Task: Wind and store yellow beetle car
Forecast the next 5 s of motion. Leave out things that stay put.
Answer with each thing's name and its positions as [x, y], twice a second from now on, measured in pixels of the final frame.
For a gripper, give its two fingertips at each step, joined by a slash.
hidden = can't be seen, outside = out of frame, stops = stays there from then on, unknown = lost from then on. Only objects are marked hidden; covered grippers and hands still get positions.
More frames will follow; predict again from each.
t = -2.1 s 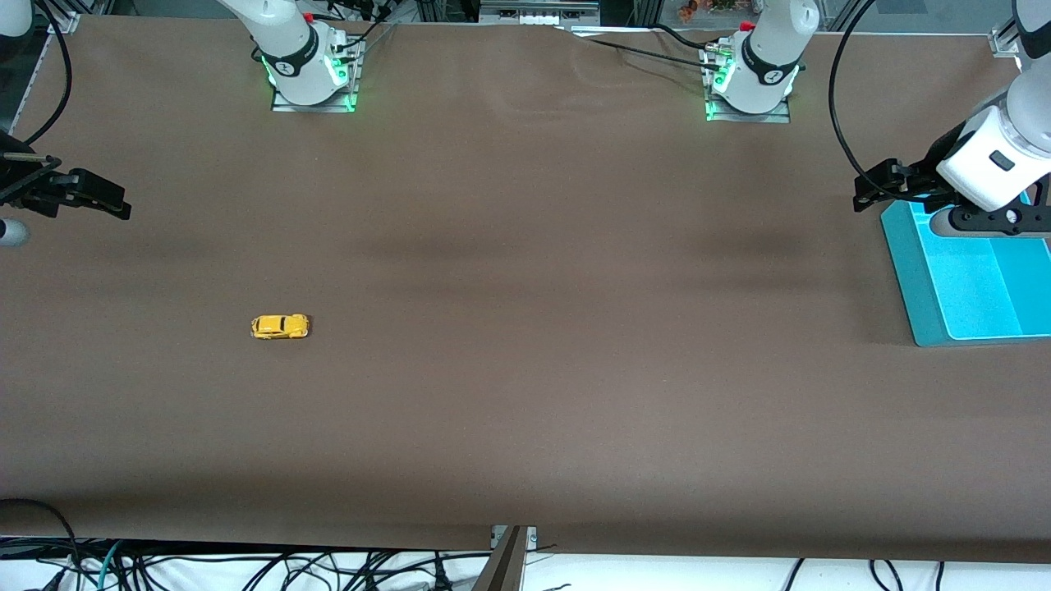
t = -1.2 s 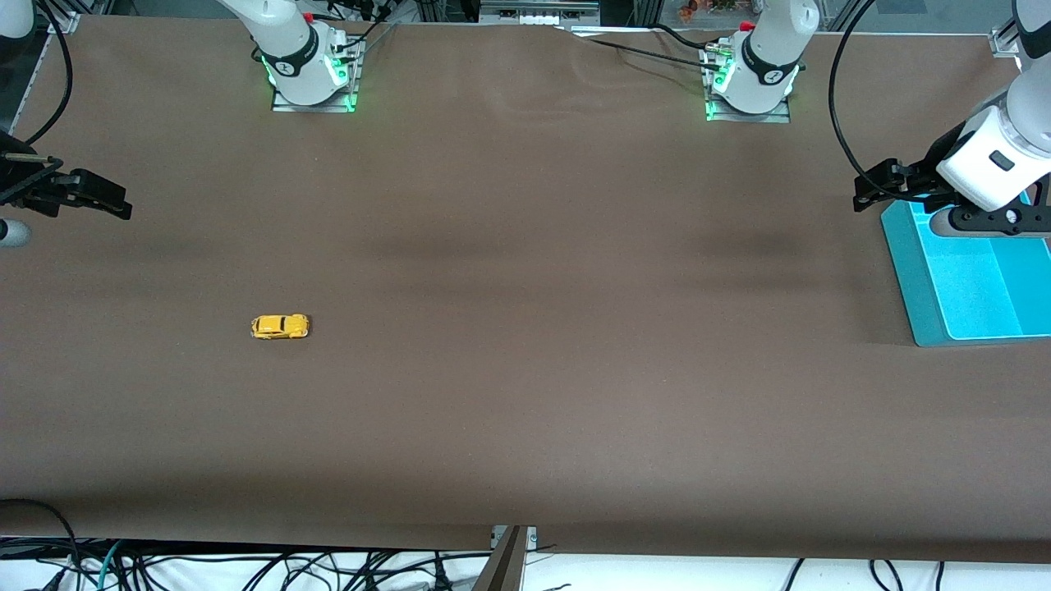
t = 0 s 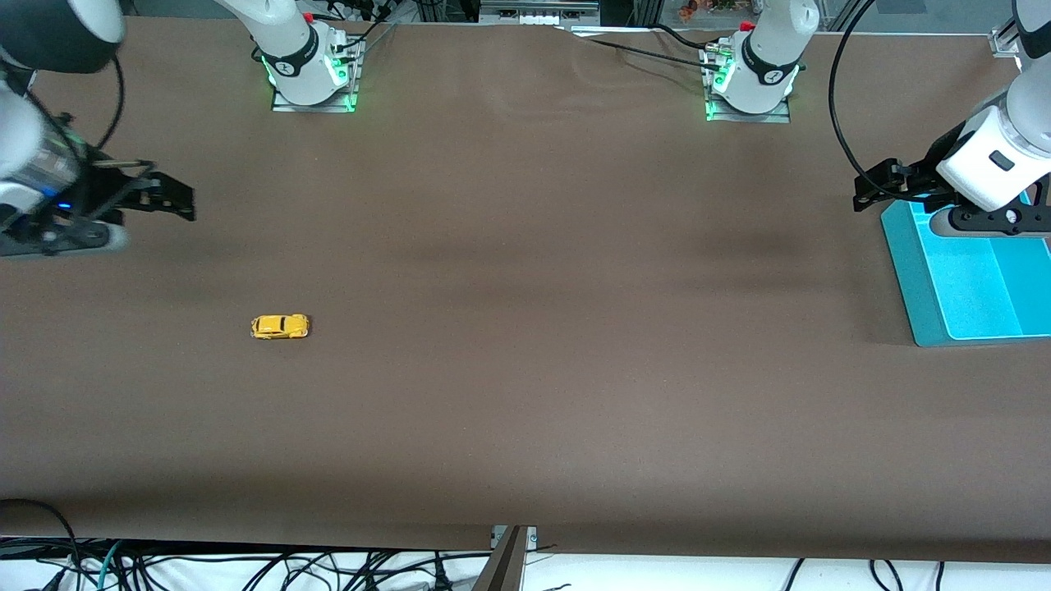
yellow beetle toy car: [281, 327] [281, 327] [281, 327] [281, 327] [281, 327] [280, 328] [279, 331] [272, 332] [235, 332] [207, 332] [295, 329]
robot's right gripper: [126, 220]/[191, 215] [188, 240]/[248, 225] [219, 294]/[257, 256] [244, 331]/[262, 288] [262, 348]/[271, 307] [268, 349]/[275, 313] [271, 342]/[274, 323] [271, 341]/[275, 323] [212, 341]/[215, 323] [198, 341]/[202, 323] [204, 351]/[210, 311]

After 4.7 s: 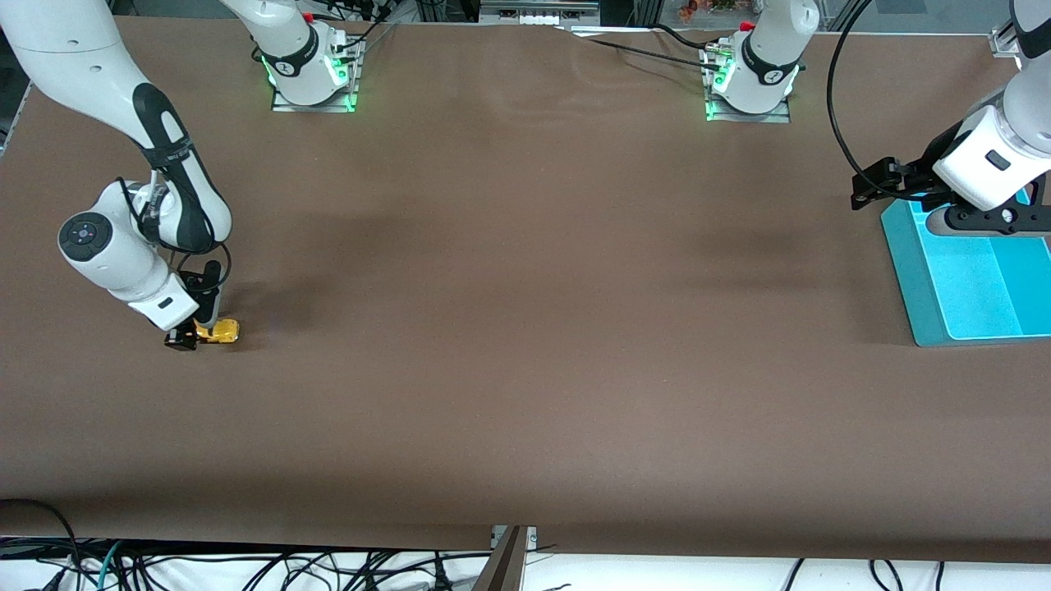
yellow beetle toy car: [210, 332] [334, 328] [519, 324] [705, 318] [797, 314] [848, 311] [862, 310] stops
robot's left gripper: [857, 202]/[921, 204] [856, 199]/[920, 200] [844, 193]/[908, 196] [839, 187]/[903, 191] [842, 186]/[906, 189] [860, 208]/[918, 215] [888, 238]/[935, 265] [875, 286]/[905, 324] [866, 296]/[887, 337] [857, 293]/[877, 332] [860, 295]/[877, 326]
robot's right gripper: [202, 342]/[207, 318] [201, 355]/[208, 314] [205, 357]/[214, 316] [208, 359]/[230, 316] [232, 347]/[269, 313] [255, 330]/[304, 310] [136, 287]/[199, 270] [57, 271]/[127, 260] [31, 232]/[99, 226] [47, 213]/[112, 212] [60, 210]/[124, 211]

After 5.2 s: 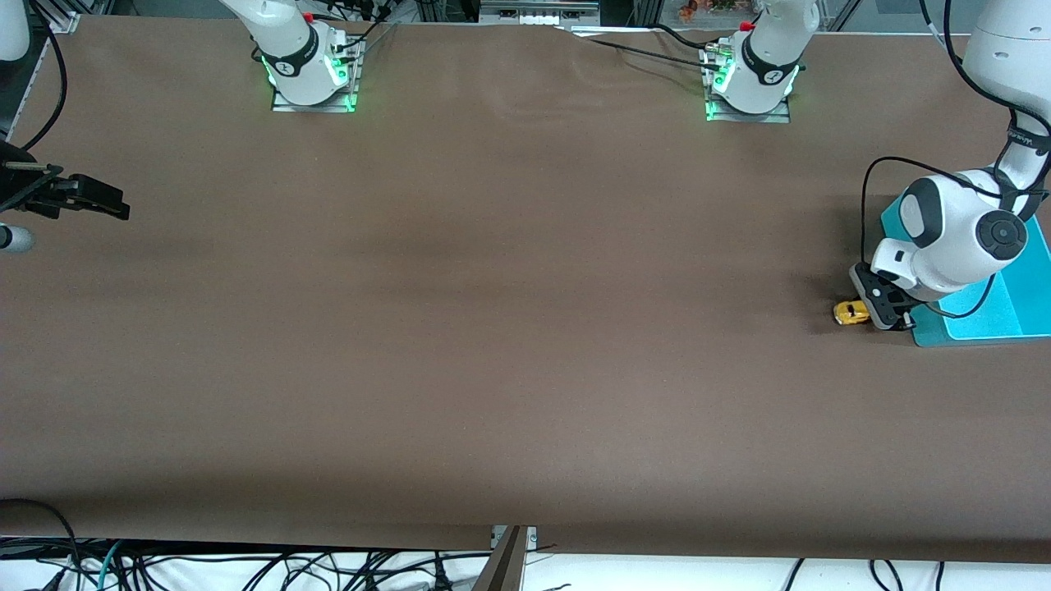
yellow beetle toy car: [862, 310] [864, 312] [906, 283] [925, 275] [945, 268] [957, 263] [954, 263] [952, 264] [951, 264] hidden [951, 264]
robot's left gripper: [860, 301]/[871, 322] [863, 302]/[873, 321] [911, 270]/[919, 292] [984, 235]/[990, 257] [970, 247]/[977, 267] [959, 252]/[969, 282] [1005, 241]/[1019, 286] [998, 226]/[1016, 278] [919, 219]/[955, 269] [867, 205]/[920, 246] [858, 210]/[923, 225]

